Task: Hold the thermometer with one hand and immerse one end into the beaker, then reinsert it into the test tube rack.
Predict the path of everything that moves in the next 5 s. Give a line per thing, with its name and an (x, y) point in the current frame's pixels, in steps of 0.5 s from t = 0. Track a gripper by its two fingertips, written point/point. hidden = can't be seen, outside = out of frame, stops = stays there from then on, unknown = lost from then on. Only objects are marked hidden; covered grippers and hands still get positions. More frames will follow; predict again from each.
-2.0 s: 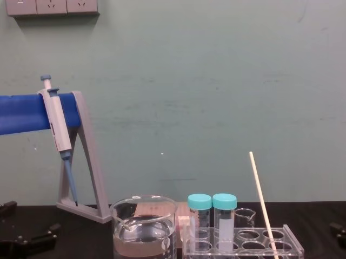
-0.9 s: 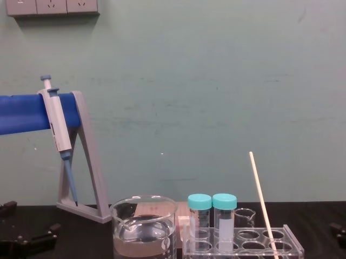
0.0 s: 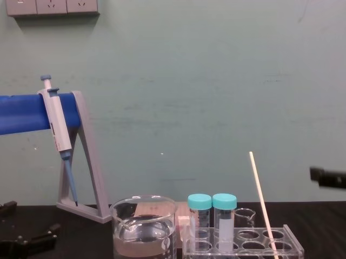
white rod thermometer: (266, 217) (266, 217) (266, 217) (266, 217) (266, 217) (266, 217) (267, 217) (268, 216) (269, 216) (270, 214) (270, 209)
right black gripper: (312, 174)/(342, 170) (279, 150)/(304, 149) (253, 154)/(275, 153) (241, 166)/(262, 163) (239, 178)/(262, 172) (237, 178)/(260, 172) (241, 177)/(259, 172) (248, 177)/(259, 172) (255, 176)/(259, 172) (257, 175)/(262, 170) (260, 169)/(266, 165)

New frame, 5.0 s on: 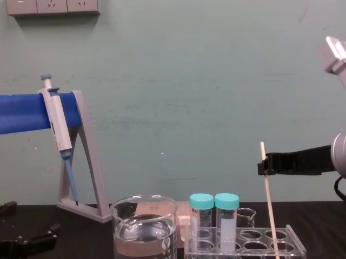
white rod thermometer: (270, 209) (276, 181) (275, 142) (249, 96) (198, 85) (157, 104) (145, 131) (144, 148) (141, 156) (138, 164) (137, 171)
right black gripper: (260, 169)/(266, 165) (267, 142)/(273, 140) (269, 103)/(274, 104) (245, 56)/(251, 57) (193, 42)/(199, 43) (151, 62)/(156, 61) (138, 90)/(144, 89) (136, 108)/(144, 107) (133, 118)/(140, 116) (129, 127)/(137, 125) (128, 134)/(136, 132)

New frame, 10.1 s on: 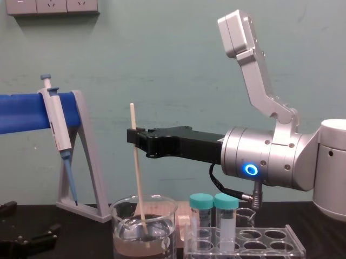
white rod thermometer: (138, 173) (135, 150) (139, 105) (177, 66) (264, 76) (284, 113) (279, 133) (274, 153) (270, 172) (266, 183) (264, 192)
right black gripper: (129, 136)/(137, 134) (126, 112)/(135, 111) (134, 65)/(140, 65) (171, 24)/(178, 24) (256, 35)/(262, 35) (278, 73)/(285, 73) (273, 94)/(281, 94) (268, 115)/(276, 114) (263, 134)/(271, 132) (259, 145)/(267, 144) (256, 155)/(265, 153)

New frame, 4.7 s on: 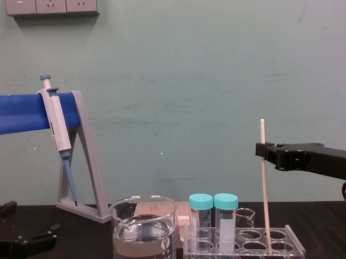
white rod thermometer: (265, 187) (264, 195) (268, 198) (268, 200) (268, 202) (267, 204) (267, 210) (266, 215) stops
right black gripper: (257, 150)/(266, 148) (256, 158)/(264, 156) (261, 161)/(269, 159) (261, 163)/(270, 161) (261, 165)/(269, 163) (259, 167)/(268, 165) (254, 167)/(269, 165) (250, 168)/(270, 164) (256, 167)/(283, 163) (269, 163)/(304, 162) (281, 160)/(324, 160)

